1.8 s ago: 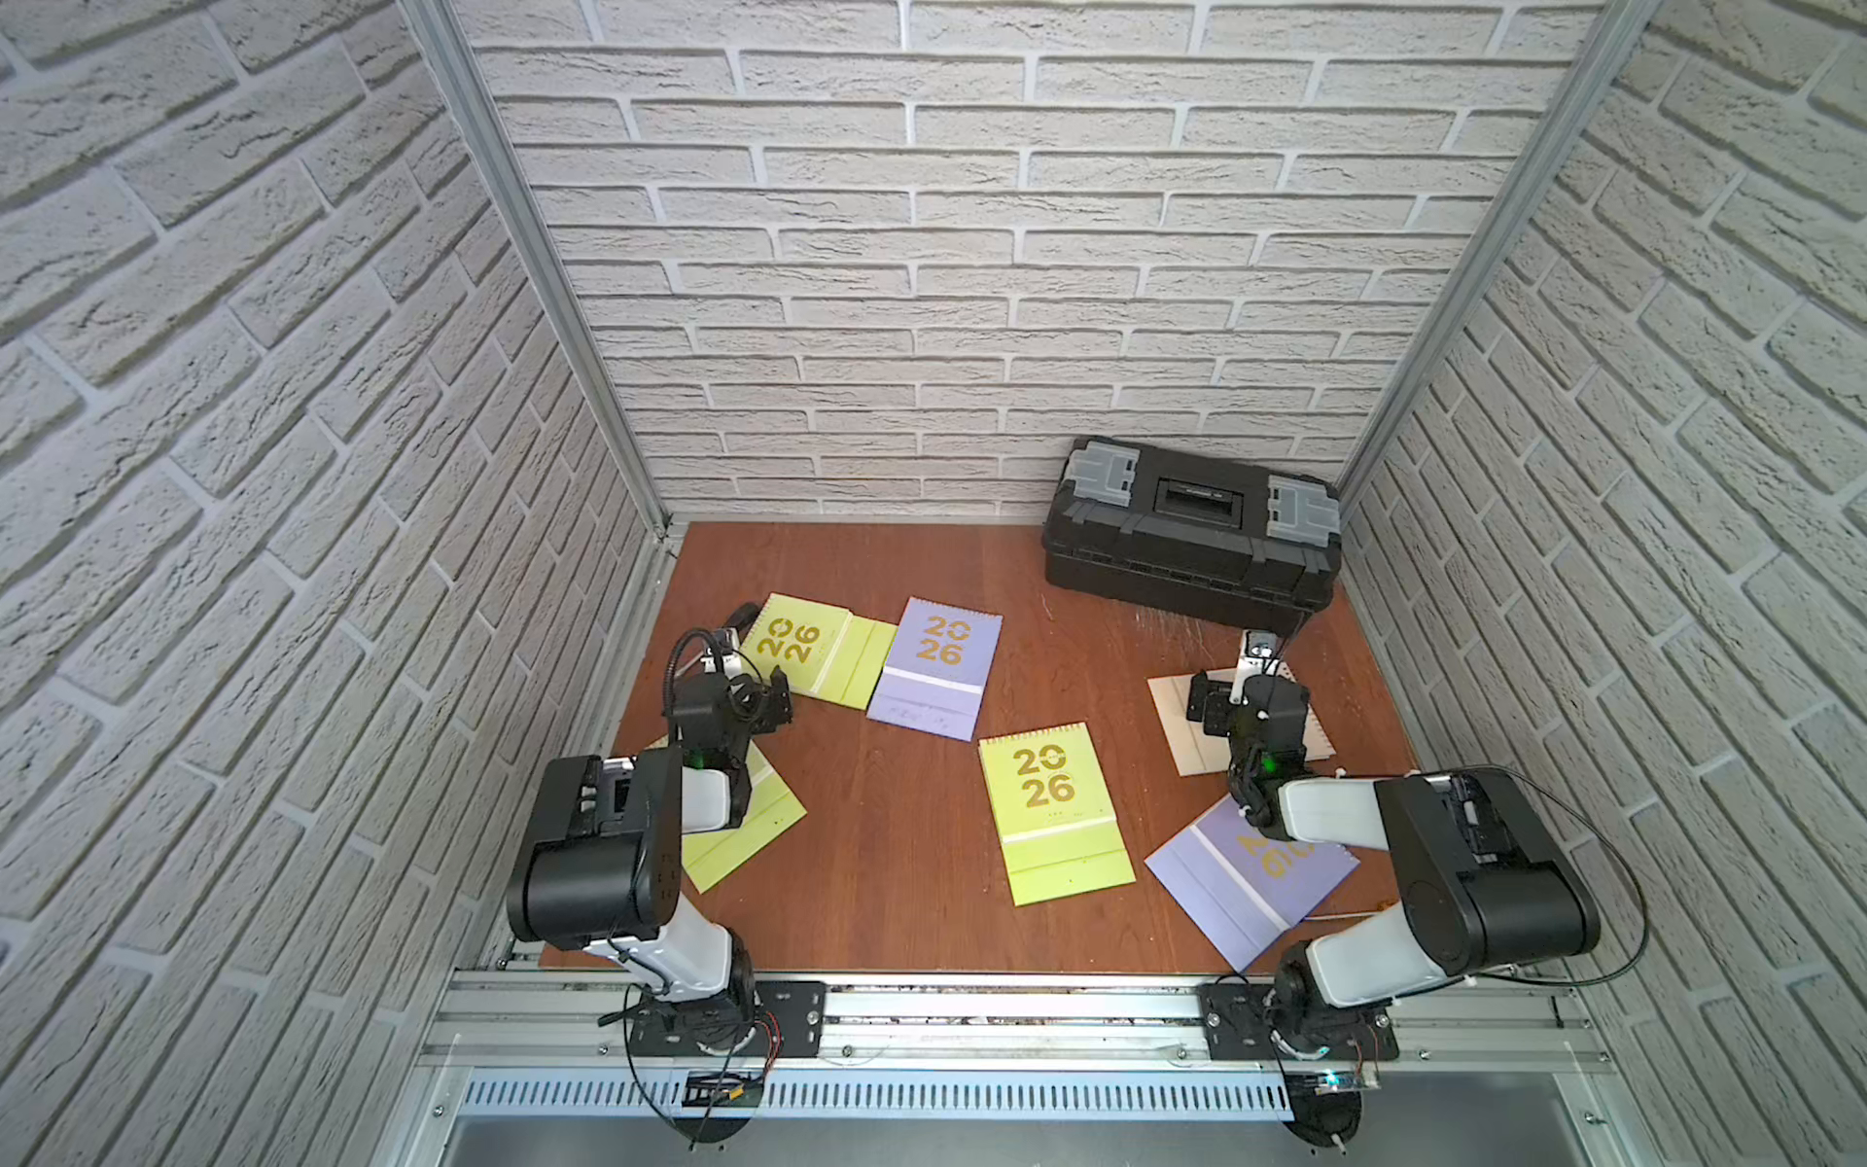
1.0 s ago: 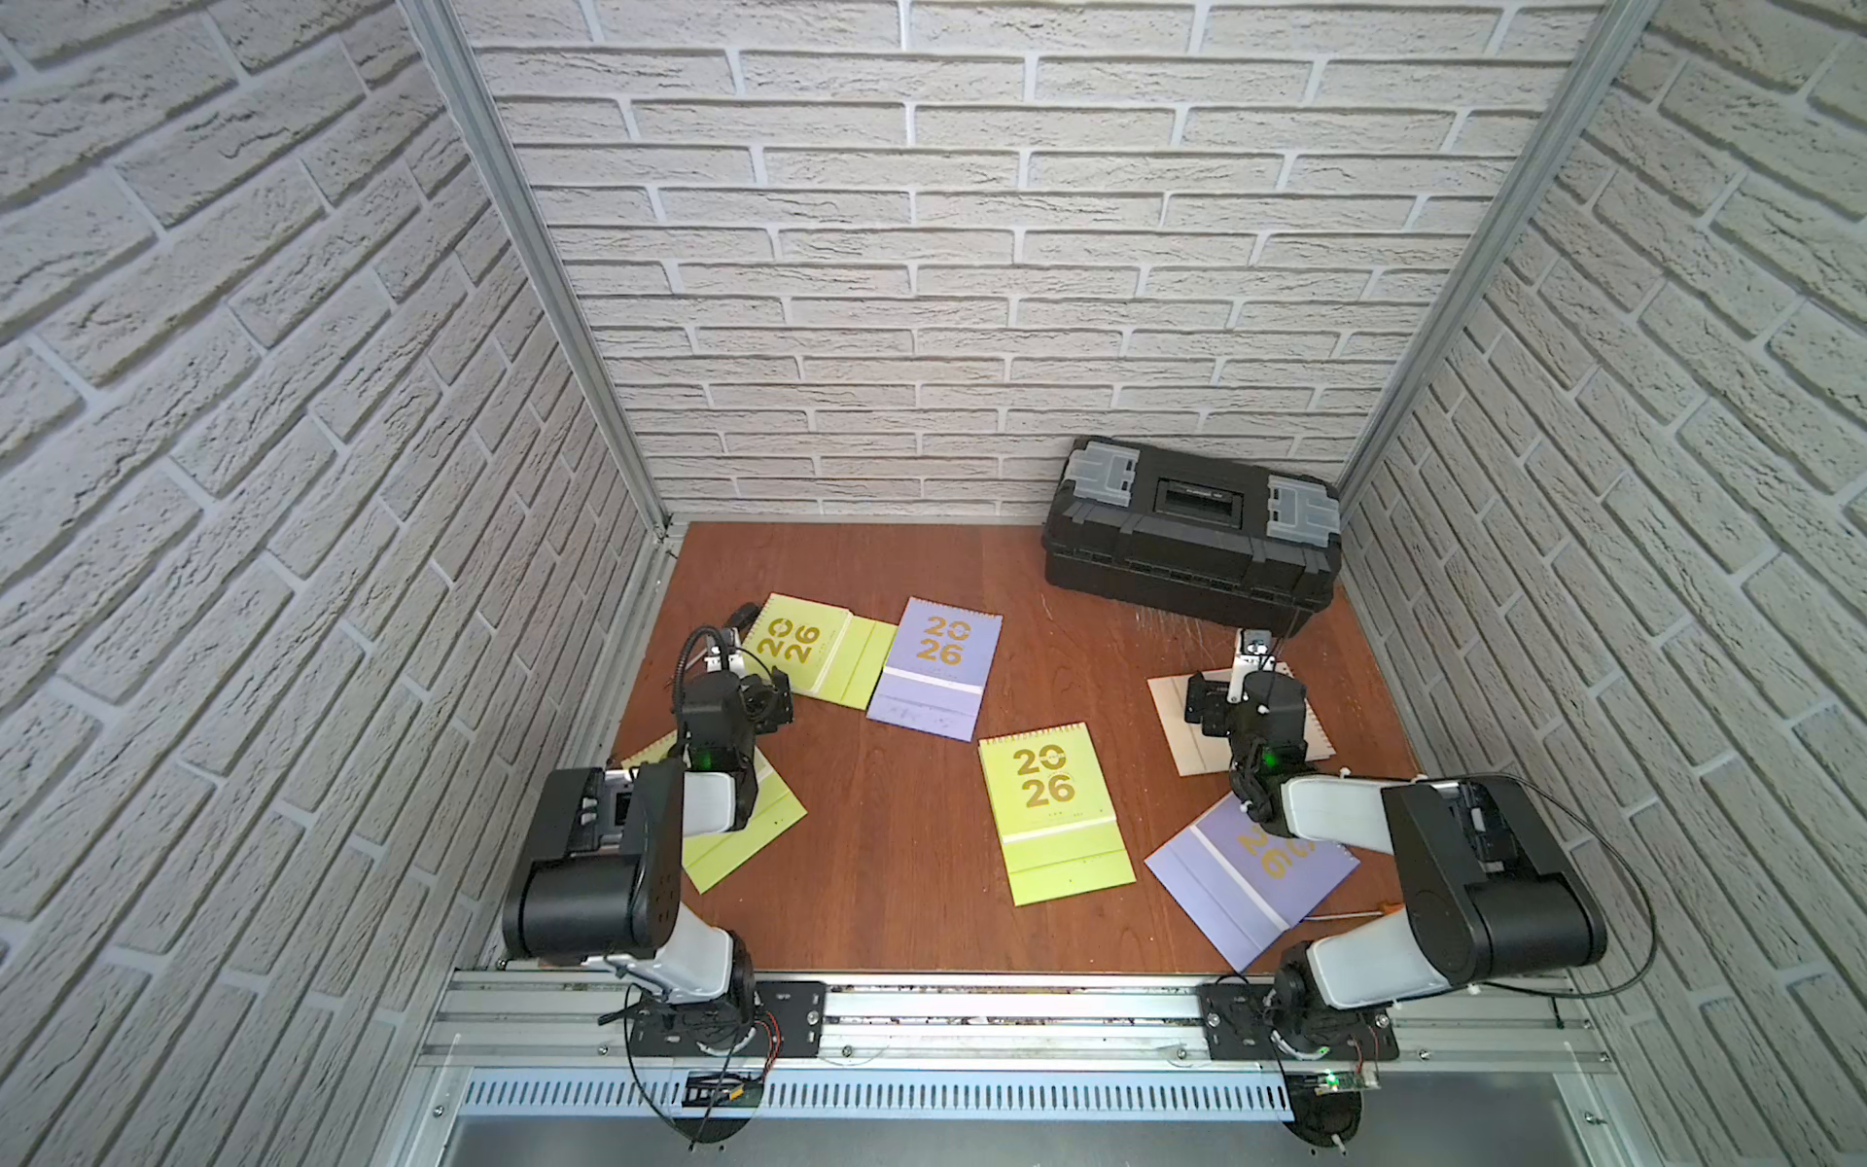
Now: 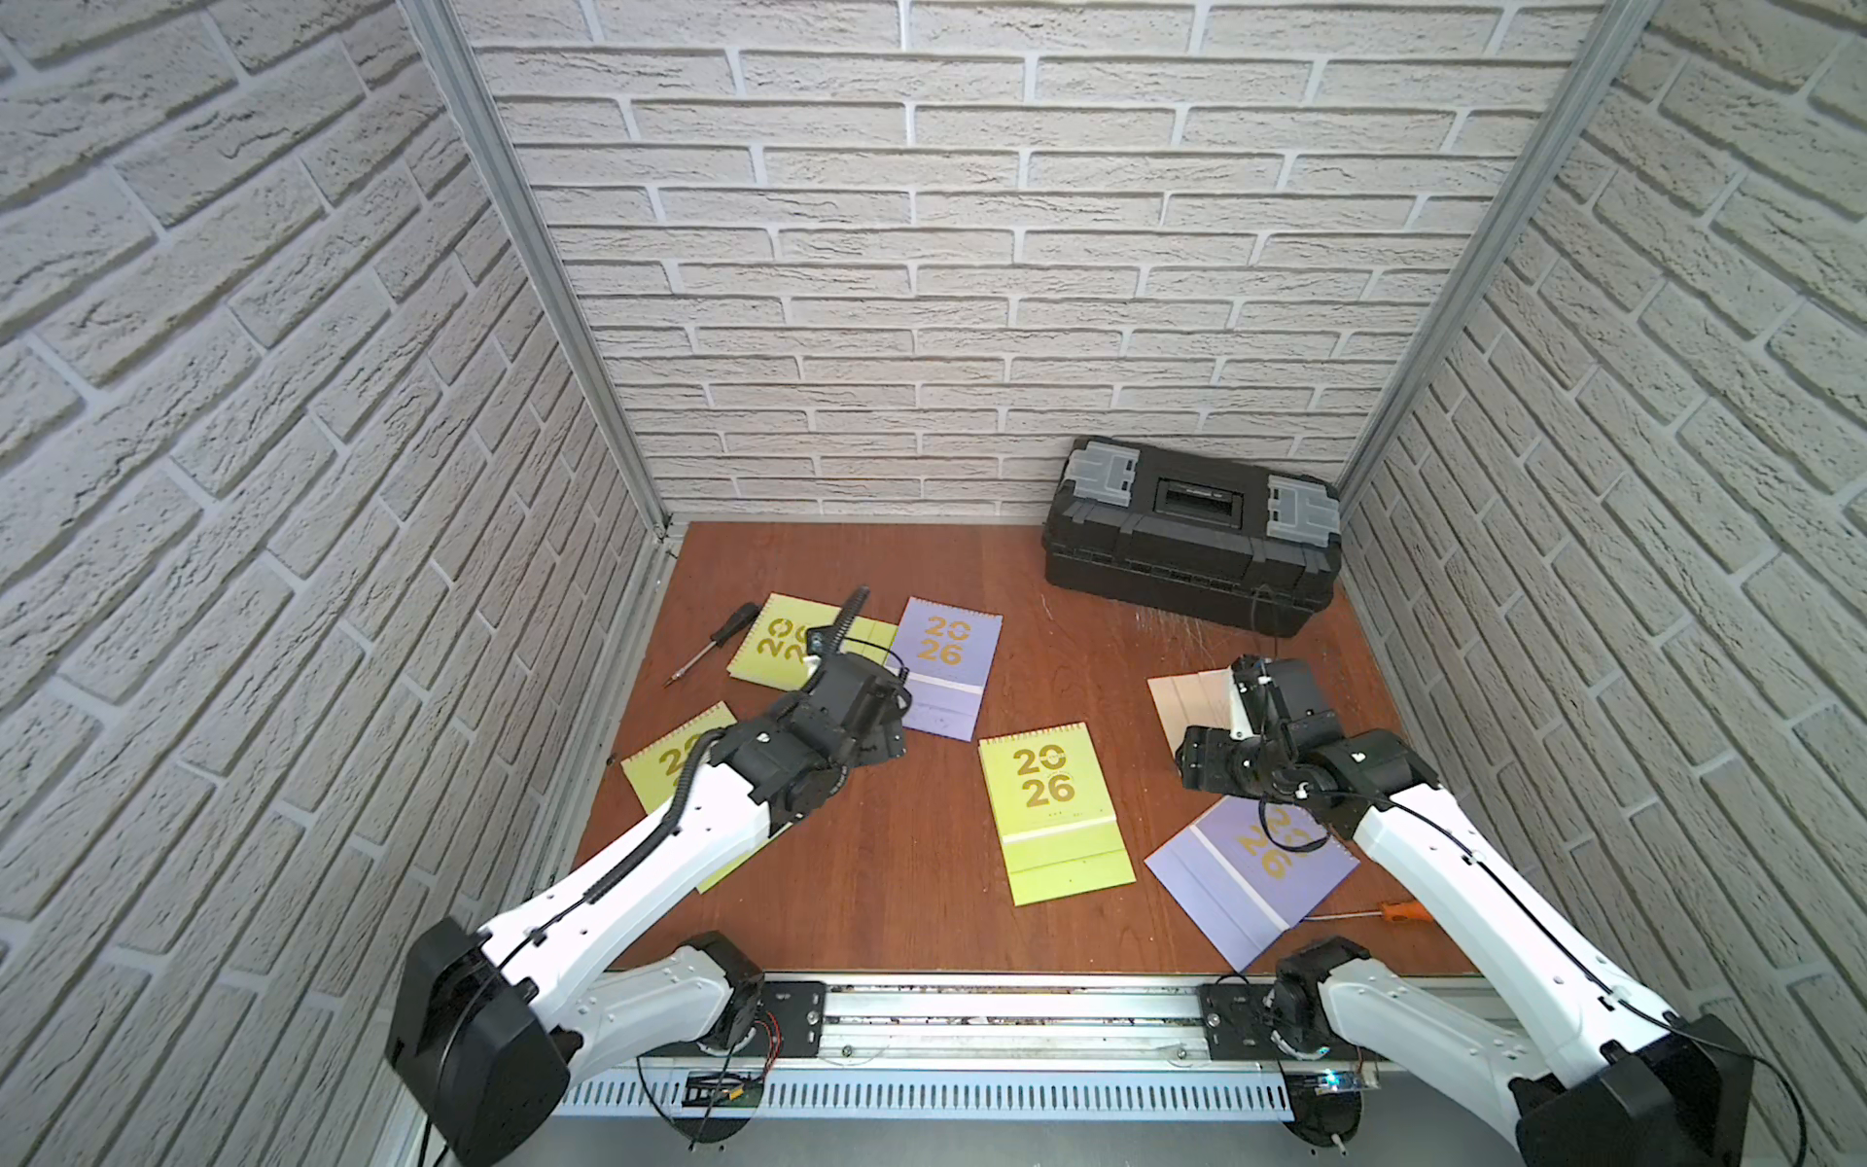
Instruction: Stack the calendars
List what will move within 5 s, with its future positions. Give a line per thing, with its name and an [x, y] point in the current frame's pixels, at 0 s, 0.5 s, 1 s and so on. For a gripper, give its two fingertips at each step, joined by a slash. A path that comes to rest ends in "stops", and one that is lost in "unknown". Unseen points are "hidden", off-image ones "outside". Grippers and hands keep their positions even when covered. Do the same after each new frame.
robot's left gripper: [816, 725]/[886, 712] [900, 770]/[935, 761] [947, 775]/[948, 774] [971, 771]/[972, 770] [978, 770]/[979, 770] [978, 770]/[979, 769] [973, 751]/[974, 750] [1055, 743]/[1055, 742] [1120, 752]/[1121, 752] [1166, 771]/[1167, 771] [1180, 776]/[1180, 776]
robot's right gripper: [1179, 757]/[1236, 766] [1158, 805]/[1177, 808] [1145, 809]/[1147, 809] [1128, 817]/[1128, 817] [1109, 824]/[1109, 824] [1112, 829]/[1113, 829] [1137, 804]/[1148, 805] [1198, 801]/[1245, 819] [1262, 802]/[1313, 845] [1308, 811]/[1351, 869] [1327, 825]/[1370, 888]

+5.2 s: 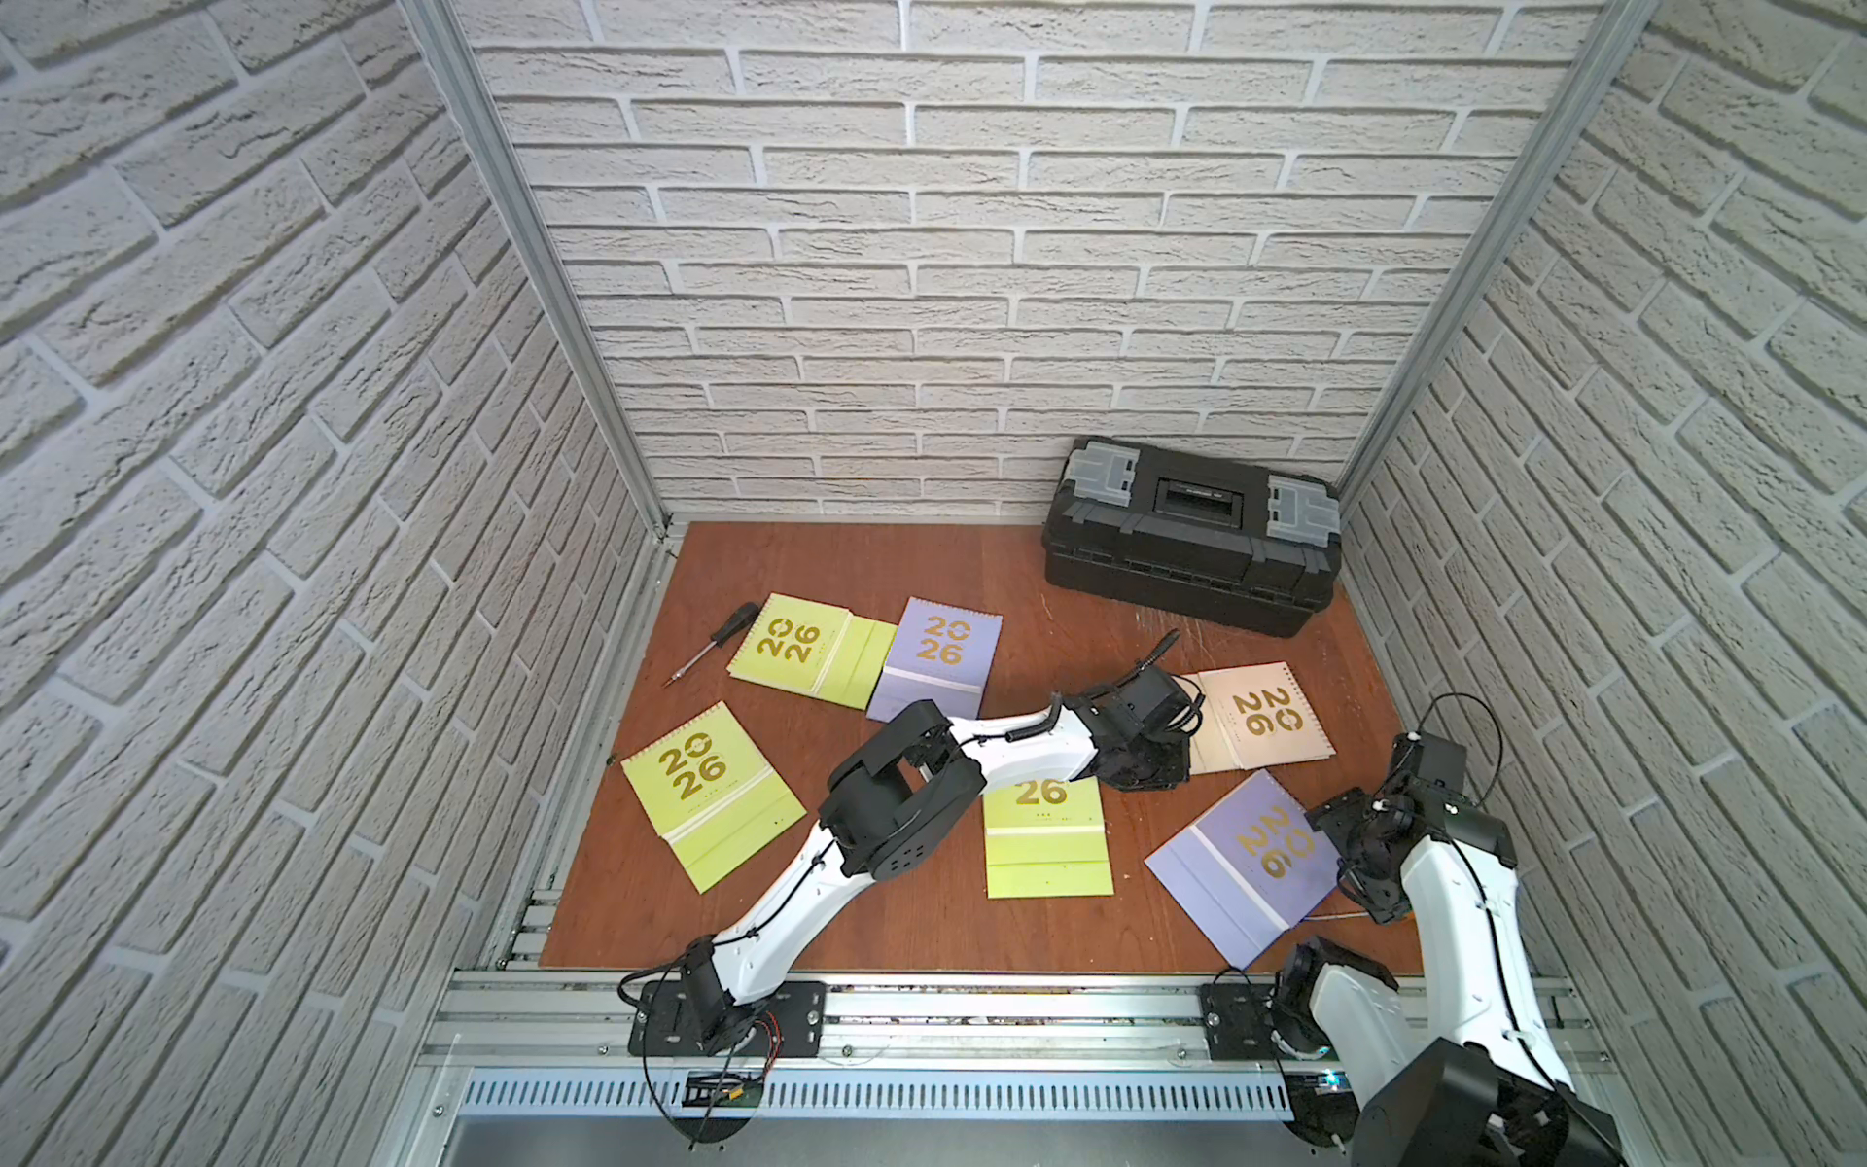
purple 2026 calendar: [1251, 866] [1251, 866] [1251, 866] [1250, 865] [1239, 857] [1224, 838] [1230, 825] [1231, 823] [1234, 823] [1216, 790] [1144, 778]
robot's left gripper: [1186, 779]/[1186, 779] [1197, 795]/[1198, 795] [1208, 799]/[1209, 799] [1215, 803]/[1216, 803] [1215, 795]/[1216, 795] [1211, 780]/[1211, 779] [1214, 786]/[1215, 786] [1211, 785]/[1212, 784] [1192, 758]/[1193, 758] [1132, 728]/[1133, 728] [1046, 722]/[1046, 722]
robot's right gripper: [1326, 830]/[1368, 894] [1313, 838]/[1351, 901] [1303, 834]/[1340, 896] [1295, 834]/[1329, 895] [1282, 824]/[1314, 884] [1275, 801]/[1303, 860] [1276, 780]/[1292, 818] [1284, 805]/[1286, 811] [1286, 805]/[1290, 812] [1266, 762]/[1270, 769] [1172, 740]/[1176, 744]

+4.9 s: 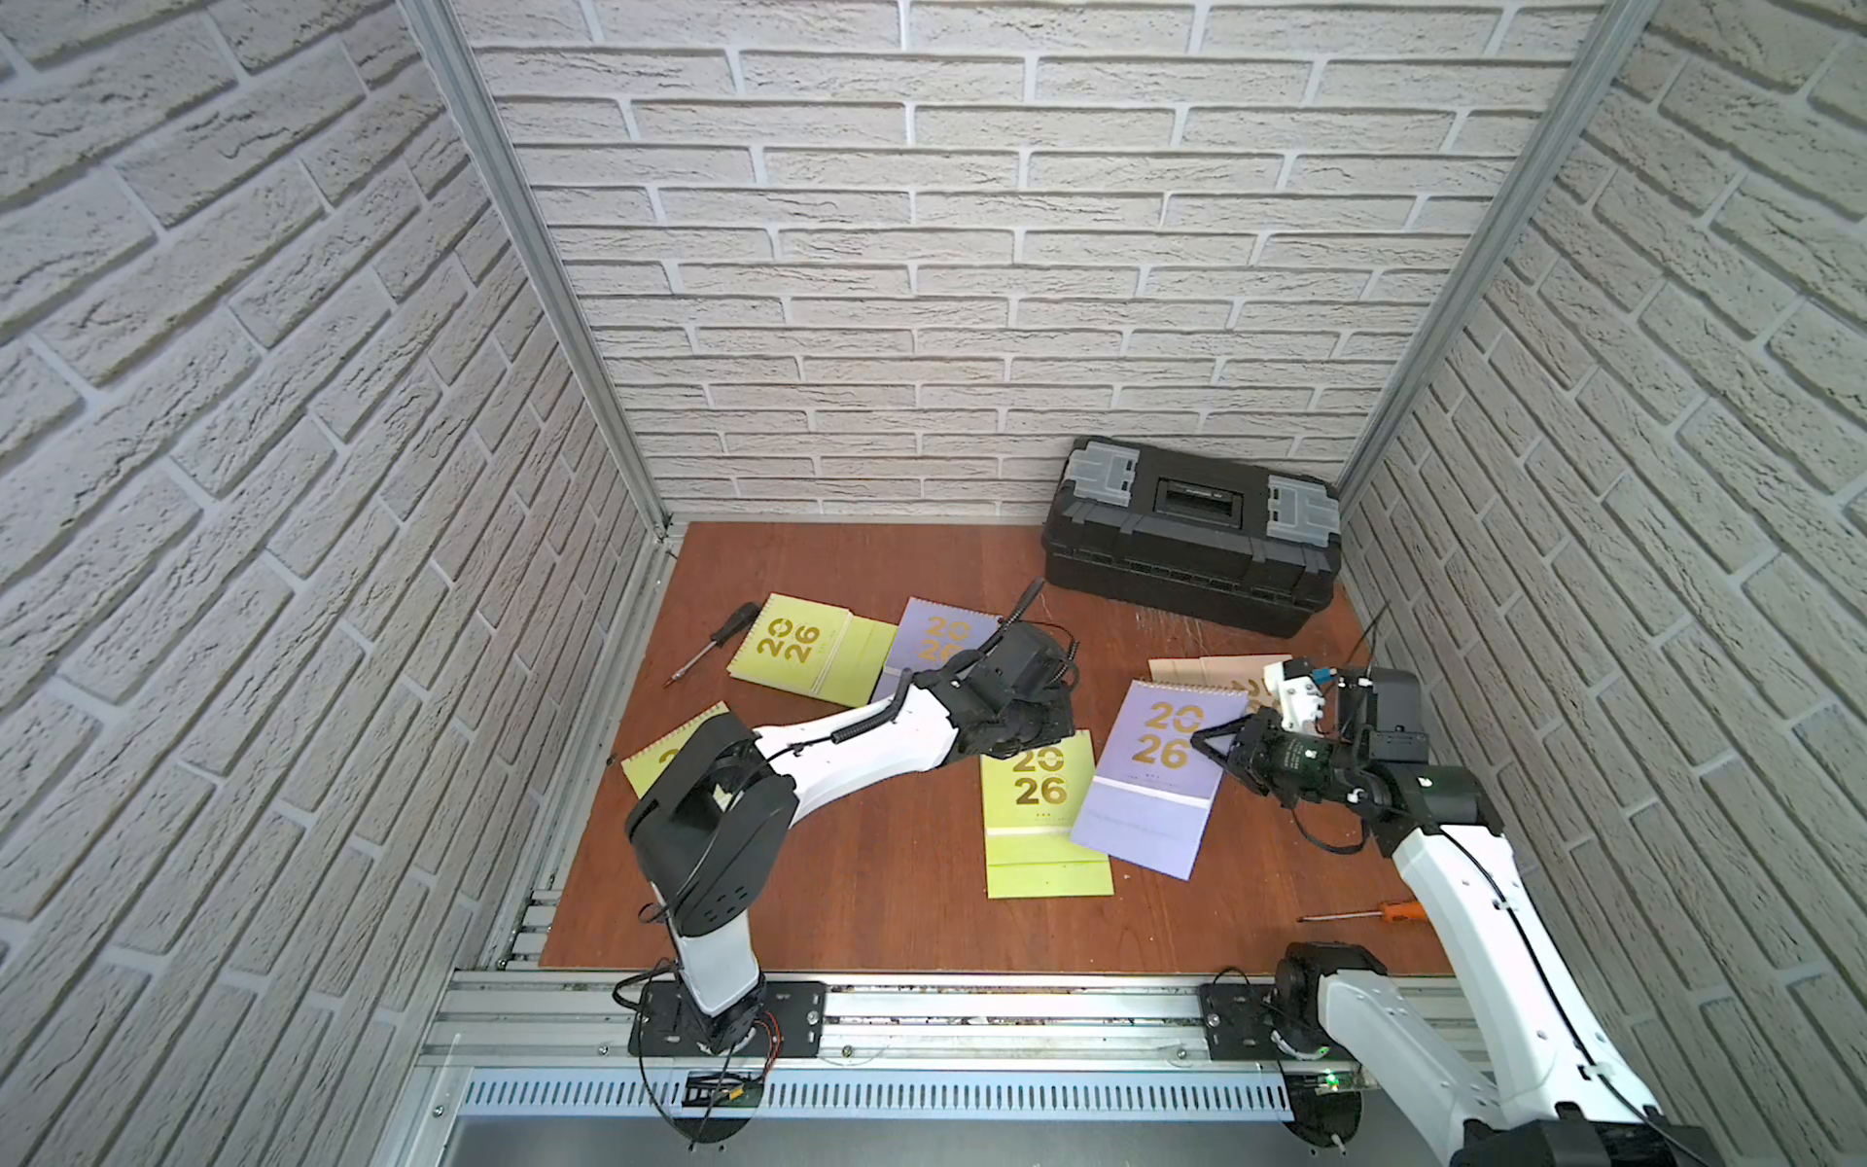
purple 2026 calendar: [1158, 776] [1088, 785] [1074, 808] [1059, 814] stops
robot's left gripper: [1063, 720]/[1064, 720] [1003, 732]/[1004, 732] [977, 756]/[978, 756] [973, 768]/[974, 768] [969, 779]/[970, 778] [970, 780]/[971, 780] [972, 783]/[973, 783] [977, 784]/[978, 784] [978, 785]/[979, 784] [977, 784]/[978, 784] [967, 771]/[968, 771]
robot's right gripper: [1193, 740]/[1198, 744] [1115, 743]/[1119, 746] [1095, 769]/[1099, 771] [1076, 774]/[1080, 776] [1066, 757]/[1068, 759] [1062, 764]/[1065, 766] [1061, 765]/[1064, 767] [1063, 770]/[1070, 775] [1071, 768]/[1083, 775] [1084, 762]/[1099, 769] [1126, 738]/[1144, 744]

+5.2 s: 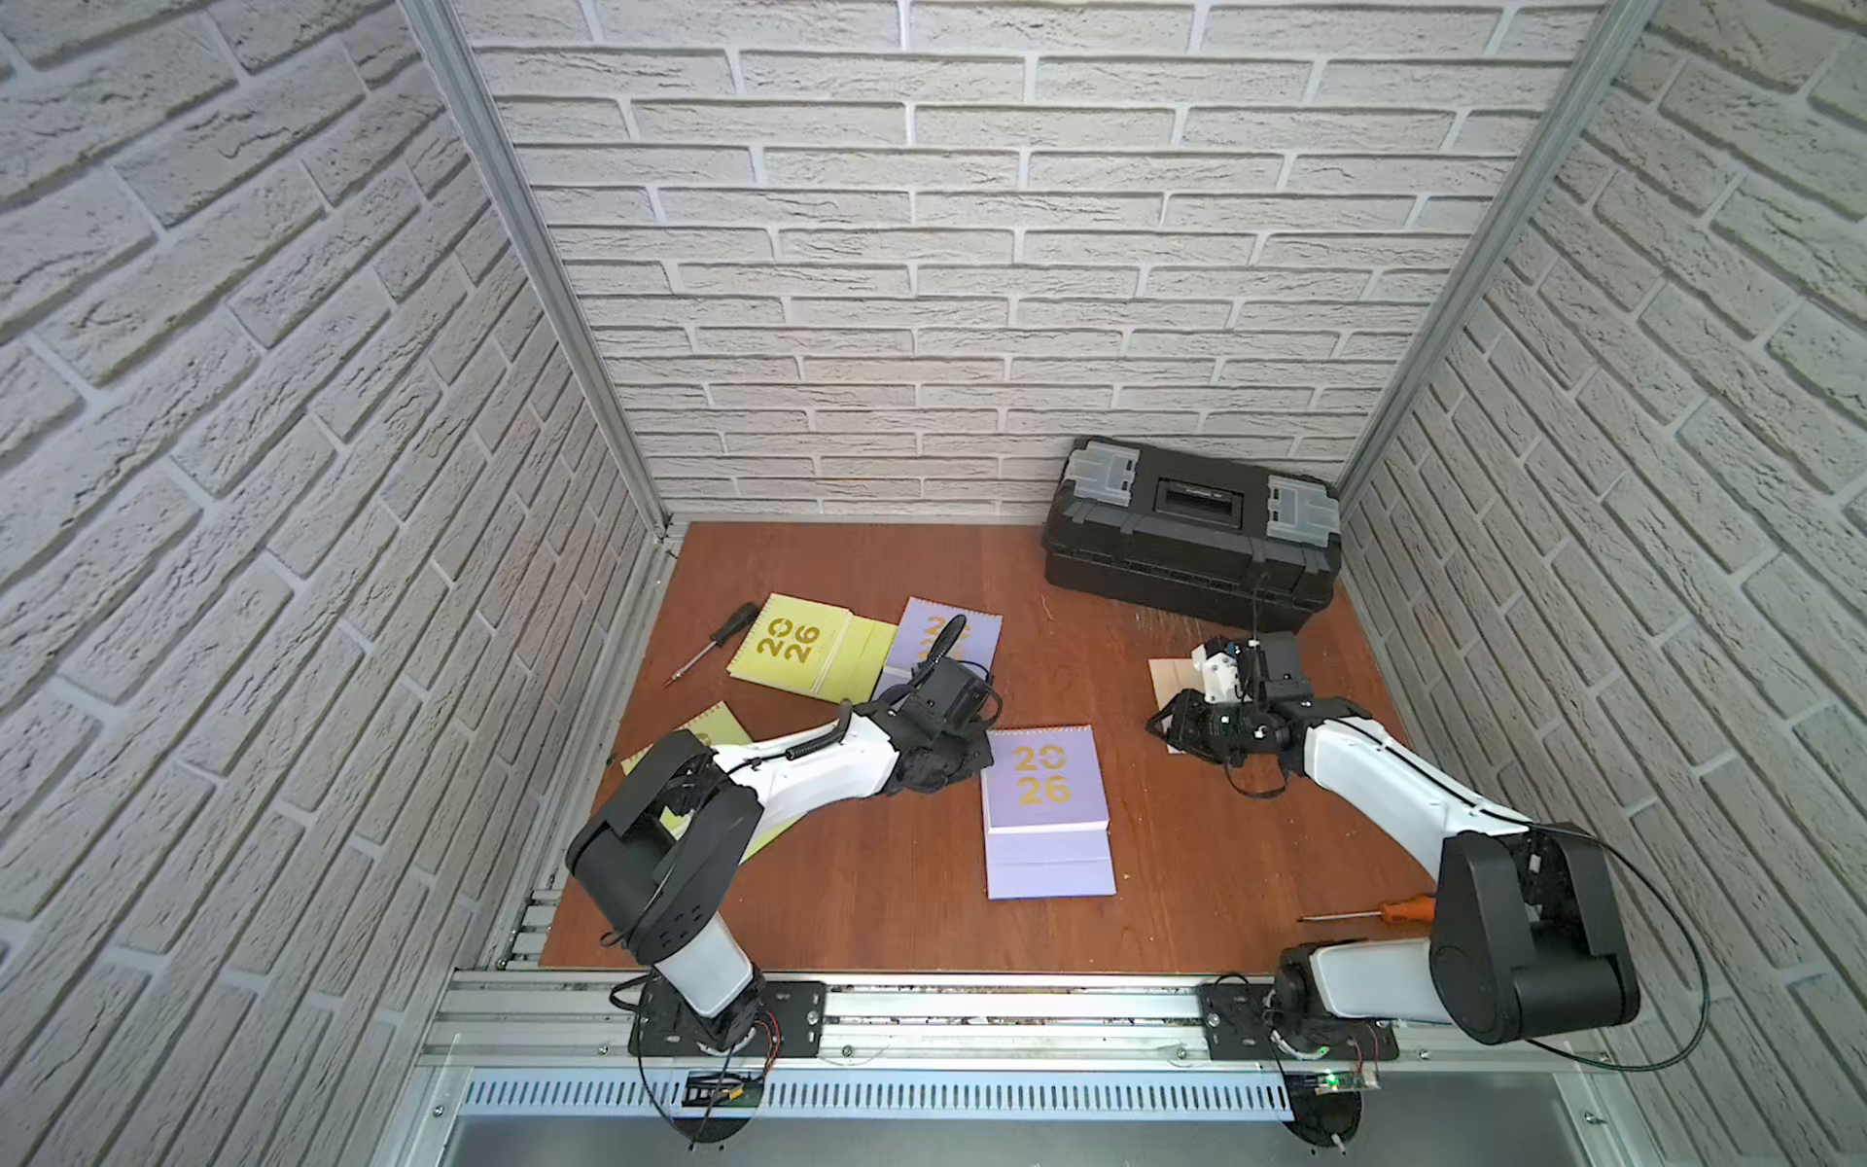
peach 2026 calendar: [1237, 703] [1237, 703] [1237, 703] [1237, 703] [1237, 703] [1238, 707] [1242, 715] [1246, 724] [1254, 731] stops
robot's left gripper: [972, 756]/[973, 756] [996, 708]/[997, 708] [1016, 724]/[1017, 724] [1036, 734]/[1037, 734] [1037, 735]/[1038, 735] [1036, 736]/[1037, 736] [1032, 738]/[1033, 738] [1031, 739]/[1032, 739] [1031, 738]/[1032, 738] stops
robot's right gripper: [1150, 726]/[1167, 734] [1168, 710]/[1175, 717] [1185, 698]/[1186, 699] [1192, 688]/[1192, 689] [1191, 672]/[1191, 673] [1178, 651]/[1178, 652] [1173, 655]/[1173, 656] [1179, 681]/[1179, 681] [1202, 689]/[1202, 690] [1300, 681]/[1300, 681] [1310, 687]/[1310, 688]

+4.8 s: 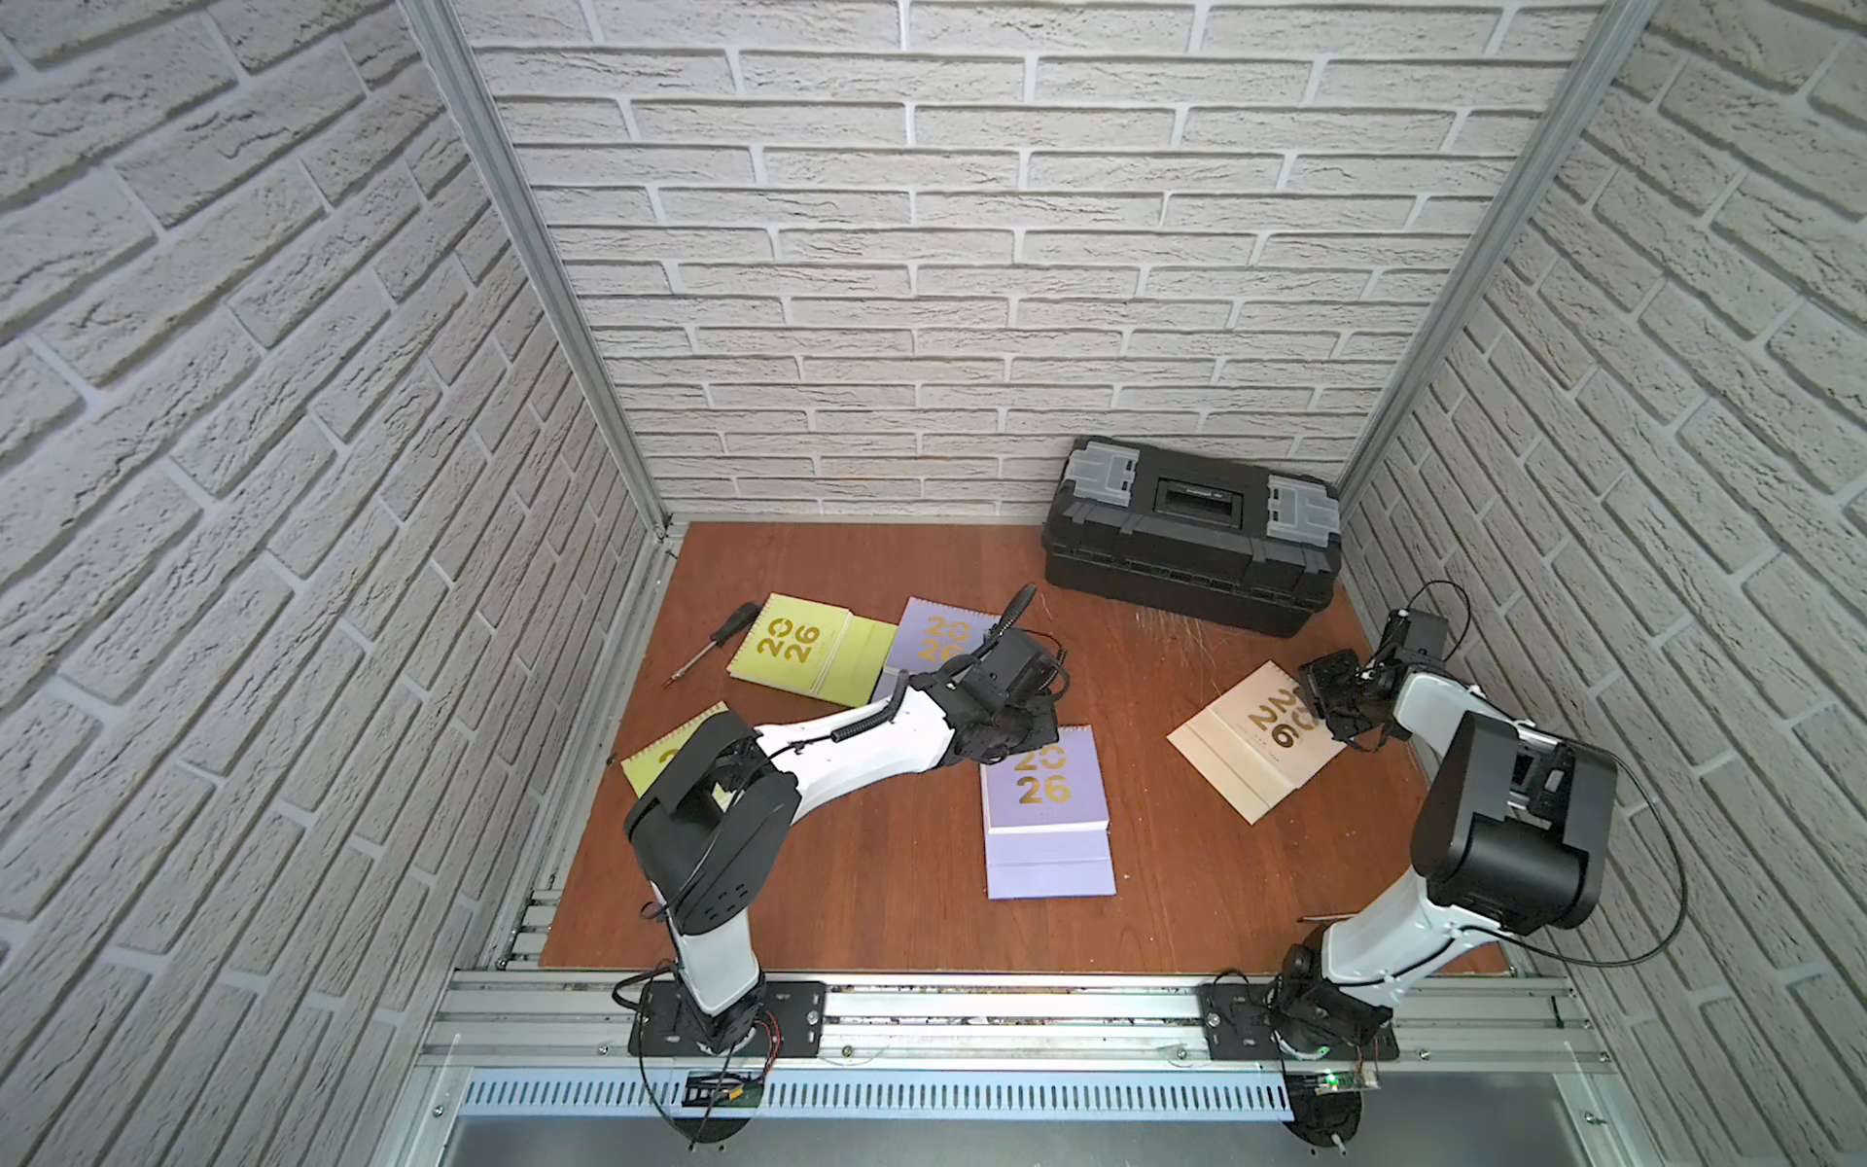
peach 2026 calendar: [1263, 738] [1263, 738] [1259, 741] [1252, 746] [1240, 756] [1214, 788] stops
robot's left gripper: [1041, 727]/[1042, 727] [1046, 730]/[1047, 730] [1051, 734]/[1052, 734] [1054, 736]/[1055, 735] [1055, 735]/[1056, 735] [1057, 733]/[1058, 733] [1069, 731]/[1070, 731] [1113, 712]/[1114, 712] [1141, 718]/[1142, 718] [1150, 723]/[1150, 723] [1152, 734]/[1153, 733]
robot's right gripper: [1301, 691]/[1301, 692] [1322, 677]/[1322, 678] [1325, 681]/[1325, 682] [1309, 688]/[1310, 689] [1278, 698]/[1278, 698] [1249, 719]/[1249, 719] [1259, 699]/[1259, 699] [1282, 747]/[1283, 749] [1276, 768]/[1291, 793] [1261, 776]/[1281, 811] [1258, 770]/[1277, 805]

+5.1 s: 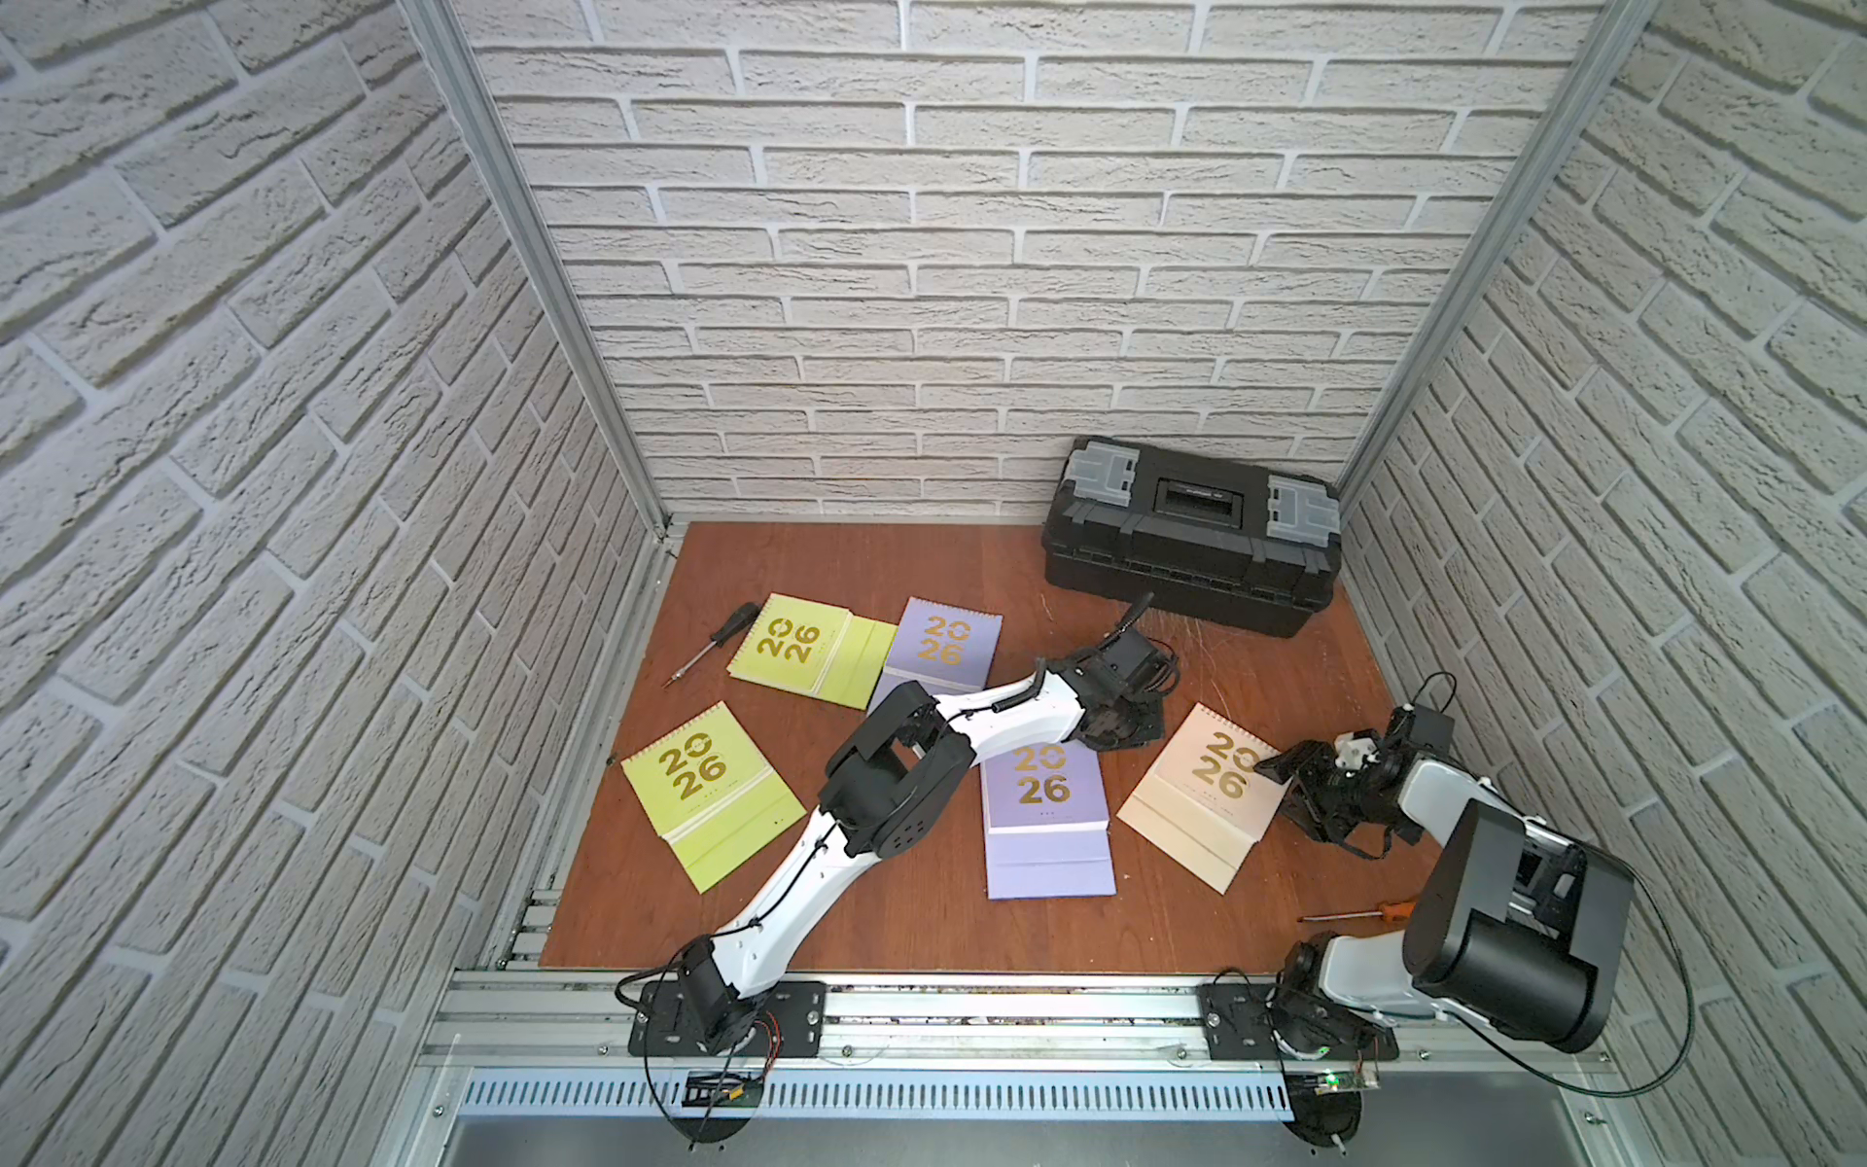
peach 2026 calendar: [1208, 794] [1208, 794] [1202, 791] [1203, 789] [1204, 786] [1205, 782] [1208, 770] [1214, 761] [1214, 766] [1222, 759] [1211, 749]
robot's right gripper: [1258, 769]/[1278, 805] [1261, 771]/[1283, 808] [1252, 762]/[1270, 799] [1262, 774]/[1284, 812] [1251, 765]/[1268, 799] [1259, 747]/[1274, 781] [1262, 727]/[1272, 756] [1243, 719]/[1248, 742] [1249, 742]/[1251, 749] [1255, 734]/[1259, 740] [1250, 720]/[1255, 725]

